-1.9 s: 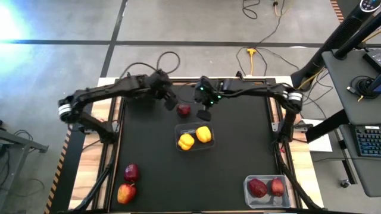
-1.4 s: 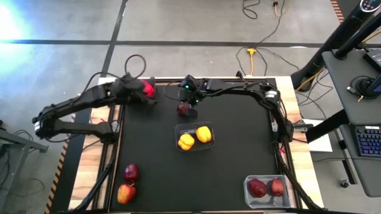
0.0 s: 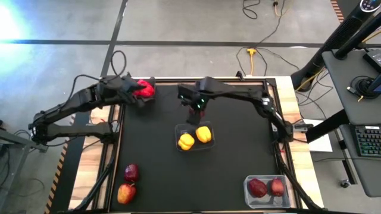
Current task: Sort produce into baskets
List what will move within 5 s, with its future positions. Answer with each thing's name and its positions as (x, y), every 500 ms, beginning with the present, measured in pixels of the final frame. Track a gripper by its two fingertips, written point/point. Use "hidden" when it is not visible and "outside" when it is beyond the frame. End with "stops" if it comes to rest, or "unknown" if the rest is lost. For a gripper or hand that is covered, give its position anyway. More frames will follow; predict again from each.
dark red apple: (197, 112) (235, 161) (265, 200) hidden (273, 195) (274, 197) stops
left gripper: (151, 81)/(154, 99) (153, 80)/(156, 97) (154, 80)/(157, 97) (154, 82)/(157, 99) (154, 82)/(157, 99) (154, 85)/(157, 102) (148, 97)/(150, 113) (140, 121)/(141, 134) (145, 150)/(133, 156) (145, 172)/(126, 172) (143, 175)/(127, 174)
right gripper: (194, 105)/(196, 119) (230, 155)/(235, 168) (261, 194)/(266, 206) (267, 191)/(269, 204) (268, 189)/(271, 204) (264, 187)/(266, 203) (248, 180)/(251, 197) (217, 152)/(222, 169) (201, 120)/(203, 136) (202, 116)/(204, 132) (202, 117)/(204, 133)

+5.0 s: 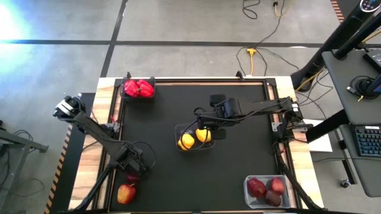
glossy dark red apple: (133, 174) (135, 172) (171, 157) (184, 165) (196, 183) (210, 206) (208, 209) hidden hidden hidden hidden
left gripper: (143, 175)/(127, 174) (142, 173)/(128, 173) (174, 152)/(170, 165) (185, 158)/(181, 174) (184, 168)/(182, 182) (164, 156)/(168, 169) stops
right gripper: (202, 117)/(204, 133) (203, 118)/(205, 134) (209, 144)/(213, 161) (211, 171)/(217, 187) (197, 174)/(198, 193) (199, 185)/(207, 200) (203, 202)/(215, 210) (203, 202)/(215, 211) (202, 203)/(214, 212) (233, 200)/(243, 211) (257, 196)/(265, 209)

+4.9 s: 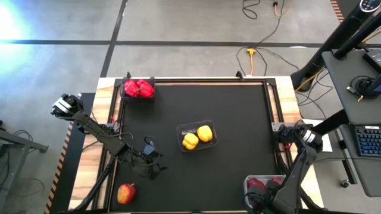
red and yellow apple: (126, 193) (126, 193) (126, 193) (126, 193) (126, 193) (127, 192) (128, 191) (133, 189) (156, 180) (173, 177) (174, 175)
left gripper: (163, 156)/(167, 168) (163, 156)/(167, 169) (164, 157)/(168, 170) (163, 158)/(167, 172) (159, 166)/(161, 179) (149, 172)/(150, 186) (138, 178)/(138, 193) (135, 180)/(134, 197) (159, 171)/(158, 188) (175, 169)/(173, 185) (173, 167)/(174, 184)
right gripper: (258, 197)/(267, 209) (252, 193)/(258, 207) (252, 192)/(258, 206) (251, 188)/(258, 203) (249, 187)/(255, 204) (243, 184)/(246, 203) (237, 182)/(237, 201) (230, 181)/(229, 202) (219, 184)/(223, 207) (208, 184)/(212, 206) (198, 180)/(203, 199)

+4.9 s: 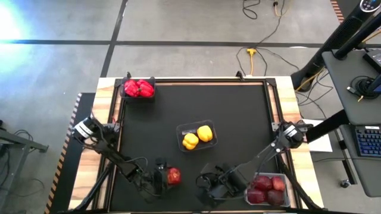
red and yellow apple: (173, 176) (179, 171) (185, 167) (185, 169) (194, 171) (232, 179) (259, 177) (255, 175) (254, 177) (255, 180) (254, 184)
left gripper: (173, 168)/(173, 185) (177, 164)/(181, 180) (181, 160)/(189, 175) (180, 162)/(188, 177) (174, 161)/(181, 179) (168, 158)/(170, 176) (168, 157)/(172, 173) (167, 156)/(170, 172) stops
right gripper: (199, 182)/(205, 202) (193, 170)/(197, 189) (188, 158)/(190, 176) (185, 162)/(186, 176) (192, 164)/(194, 178) (231, 171)/(232, 186) (258, 169)/(257, 185) (254, 167)/(253, 183) (254, 169)/(251, 185) (254, 171)/(249, 187) (240, 156)/(237, 173)

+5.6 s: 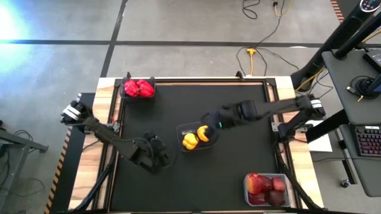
left gripper: (169, 150)/(170, 165) (179, 132)/(180, 143) (178, 122)/(179, 133) (177, 112)/(178, 123) (176, 102)/(178, 116) (175, 102)/(178, 115) (169, 106)/(169, 118) (158, 111)/(157, 125) (152, 116)/(151, 130) (151, 118)/(150, 133) (152, 121)/(150, 135)
right gripper: (202, 118)/(206, 131) (201, 102)/(203, 115) (213, 107)/(213, 117) (225, 113)/(223, 120) (229, 117)/(226, 121) (238, 120)/(237, 122) (244, 125)/(243, 126) stops

